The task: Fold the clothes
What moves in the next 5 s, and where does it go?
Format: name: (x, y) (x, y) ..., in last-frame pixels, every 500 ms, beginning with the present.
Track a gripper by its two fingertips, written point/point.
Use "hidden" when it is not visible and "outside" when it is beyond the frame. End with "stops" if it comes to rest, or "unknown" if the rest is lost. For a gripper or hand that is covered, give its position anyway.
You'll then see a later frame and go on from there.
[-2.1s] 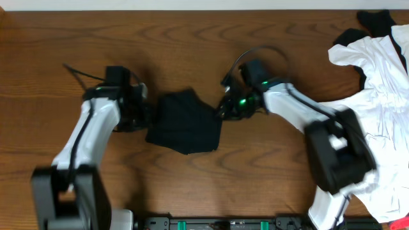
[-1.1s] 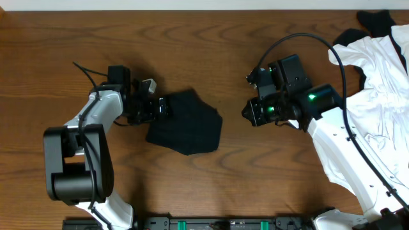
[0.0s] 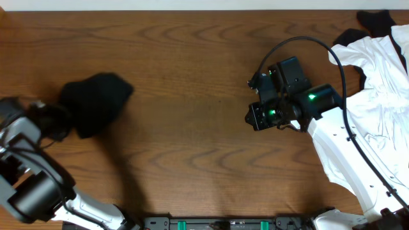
folded black garment: (95, 103) (64, 116) (66, 116) stops
robot's left gripper: (74, 116)/(75, 113) (46, 136)/(46, 133) (54, 146)/(52, 130) (58, 149)/(54, 125) (54, 158)/(51, 129) (58, 128)/(64, 98) (134, 99)/(162, 91) (137, 116)/(168, 113) (104, 134)/(144, 134) (80, 157)/(122, 155) (80, 157)/(122, 155)
robot's right gripper: (247, 119)/(249, 118) (247, 119)/(249, 119) (248, 119)/(250, 119) (249, 119)/(251, 119) (249, 121)/(252, 121) (244, 119)/(255, 117) (234, 110)/(262, 103) (244, 116)/(272, 111) (257, 116)/(294, 110) (288, 130)/(329, 129) (293, 132)/(334, 131)

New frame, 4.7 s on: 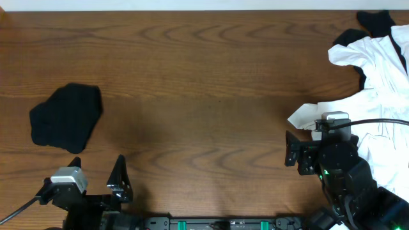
robot's left gripper: (80, 157)/(122, 155) (80, 157)/(122, 155) (80, 157)/(122, 155) (80, 157)/(122, 155) (80, 157)/(122, 155) (80, 157)/(122, 155) (80, 157)/(122, 155) (80, 157)/(122, 155) (85, 163)/(121, 152) (93, 132)/(126, 122) (97, 135)/(129, 126)
robot's right gripper: (289, 131)/(329, 130) (310, 133)/(352, 137) (345, 150)/(386, 167) (337, 148)/(373, 164) (310, 126)/(345, 131) stops

